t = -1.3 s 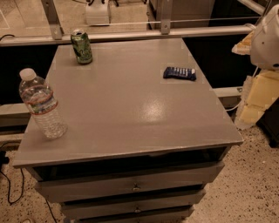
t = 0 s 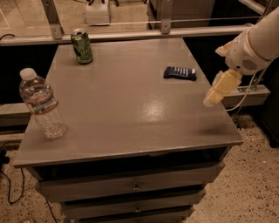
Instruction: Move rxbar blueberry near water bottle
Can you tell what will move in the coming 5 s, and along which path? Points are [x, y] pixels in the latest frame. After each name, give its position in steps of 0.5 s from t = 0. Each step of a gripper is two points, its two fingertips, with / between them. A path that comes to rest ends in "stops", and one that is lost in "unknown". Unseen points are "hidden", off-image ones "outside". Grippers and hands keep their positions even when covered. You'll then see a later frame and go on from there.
dark blue rxbar blueberry: [180, 74] [180, 74] [180, 74] [180, 74] [180, 73] [177, 74] [171, 78] [155, 82] [136, 88] [118, 95] [103, 104]
robot gripper with yellow fingers: [207, 104]/[217, 51] [194, 92]/[209, 51] [185, 86]/[204, 54] [181, 82]/[197, 57] [178, 76]/[187, 62] [176, 76]/[181, 67] [170, 79]/[173, 70] [154, 84]/[157, 73] [135, 89]/[136, 78] [117, 97]/[119, 84] [102, 107]/[104, 92]

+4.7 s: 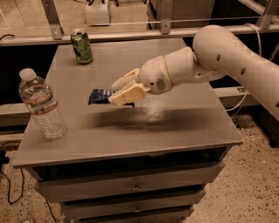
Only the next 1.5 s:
dark blue rxbar blueberry: [112, 98] [99, 107] [90, 114] [90, 119]
robot gripper with yellow fingers: [111, 100]/[113, 87] [98, 110]/[100, 95] [89, 116]/[92, 101] [89, 129]/[95, 93]

